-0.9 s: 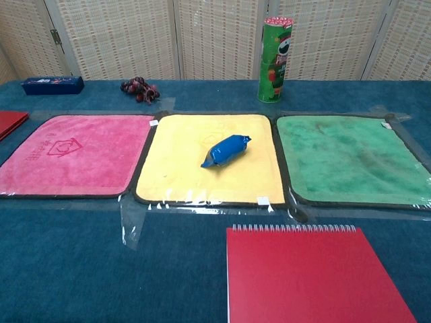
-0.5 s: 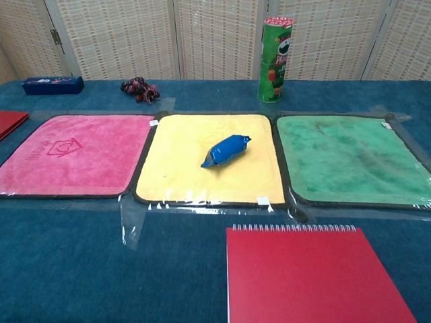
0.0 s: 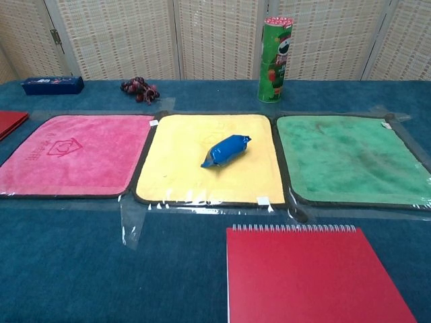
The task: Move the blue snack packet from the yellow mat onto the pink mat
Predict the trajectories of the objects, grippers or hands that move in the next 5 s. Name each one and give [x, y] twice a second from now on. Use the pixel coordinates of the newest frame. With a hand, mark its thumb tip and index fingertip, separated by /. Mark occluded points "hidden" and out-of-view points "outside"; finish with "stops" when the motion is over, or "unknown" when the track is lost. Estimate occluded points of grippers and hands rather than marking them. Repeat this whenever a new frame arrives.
blue snack packet: [226, 150] [226, 150] [226, 150] [226, 150] [226, 150] [221, 151] [196, 156] [184, 161] stops
left robot hand: outside outside outside outside outside outside outside outside outside [44, 62]/[92, 48] [147, 82]/[185, 93]
right robot hand: outside outside [348, 119]/[302, 58] [297, 128]/[251, 75] [265, 140]/[219, 94] [245, 146]/[199, 101] [218, 149]/[171, 103] [206, 143]/[159, 91] [277, 112]/[227, 47] outside outside

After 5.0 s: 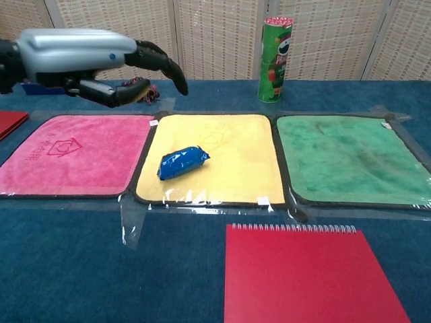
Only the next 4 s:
blue snack packet: [182, 162] [182, 162] [182, 162] [176, 162] [145, 159] [98, 153] [93, 153] stops
left robot hand: [147, 82]/[185, 93] [194, 132]/[222, 138] [202, 156]/[222, 160] [193, 163]/[203, 169] [160, 160]/[164, 168] [108, 139]/[109, 149] [108, 116]/[119, 127] [82, 79]/[103, 79] outside

